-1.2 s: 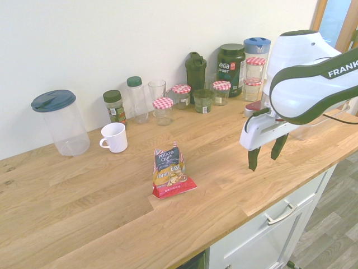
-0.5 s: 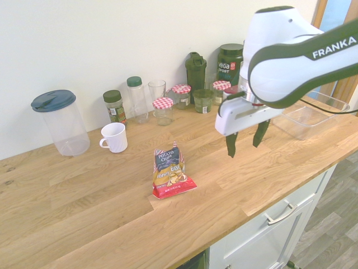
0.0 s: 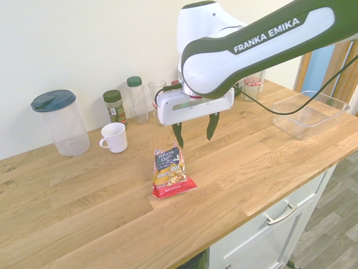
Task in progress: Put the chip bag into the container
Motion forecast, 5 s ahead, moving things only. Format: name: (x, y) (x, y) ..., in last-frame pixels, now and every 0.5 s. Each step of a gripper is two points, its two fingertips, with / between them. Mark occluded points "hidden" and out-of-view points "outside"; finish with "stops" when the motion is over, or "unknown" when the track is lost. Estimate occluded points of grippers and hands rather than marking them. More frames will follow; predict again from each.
potato chip bag: (171, 173) (171, 173) (171, 173) (172, 173) (171, 172) (171, 173) (172, 172) (176, 164) (180, 154) (191, 143) (232, 124)
white robot gripper with dark fingers: (182, 148)/(209, 140) (168, 150)/(194, 143) (159, 151)/(185, 145) (159, 152)/(182, 146) (162, 151)/(179, 147) (169, 150)/(176, 148) (172, 147)/(175, 146) (173, 138)/(176, 137) (175, 126)/(178, 125) (187, 113)/(190, 112) (227, 96)/(230, 95)

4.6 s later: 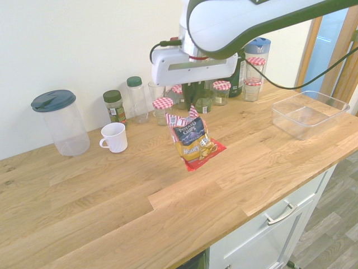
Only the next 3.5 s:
potato chip bag: (194, 141) (241, 119) (278, 103) (294, 97) (298, 99) (300, 102) (298, 109) (297, 113)
white robot gripper with dark fingers: (189, 110)/(192, 110) (237, 92)/(240, 92) (274, 77)/(277, 78) (292, 73)/(295, 74) (295, 76)/(298, 78) (298, 81)/(301, 82) (295, 88)/(298, 89) (296, 93)/(299, 94)

